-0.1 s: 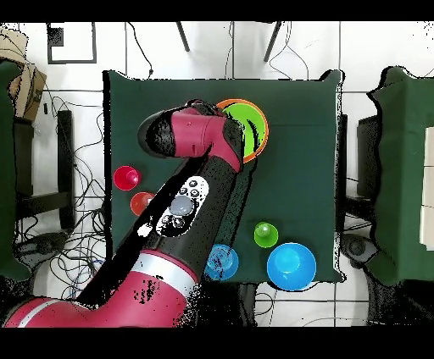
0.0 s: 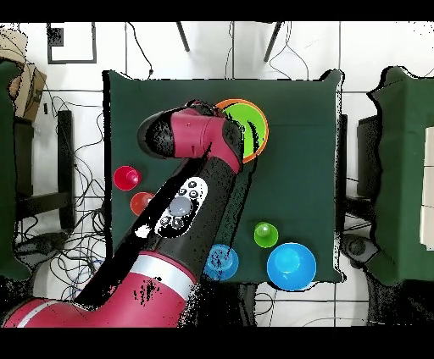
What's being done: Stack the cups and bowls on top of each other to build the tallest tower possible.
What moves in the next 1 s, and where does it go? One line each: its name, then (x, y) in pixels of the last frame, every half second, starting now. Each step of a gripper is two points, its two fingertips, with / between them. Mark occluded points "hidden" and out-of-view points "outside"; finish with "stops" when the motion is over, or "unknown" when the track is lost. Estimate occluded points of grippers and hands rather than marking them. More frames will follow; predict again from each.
green bowl: (238, 130) (245, 133) (257, 140)
gripper: (225, 108)/(225, 108) (232, 110)/(232, 110) (243, 115)/(243, 115)

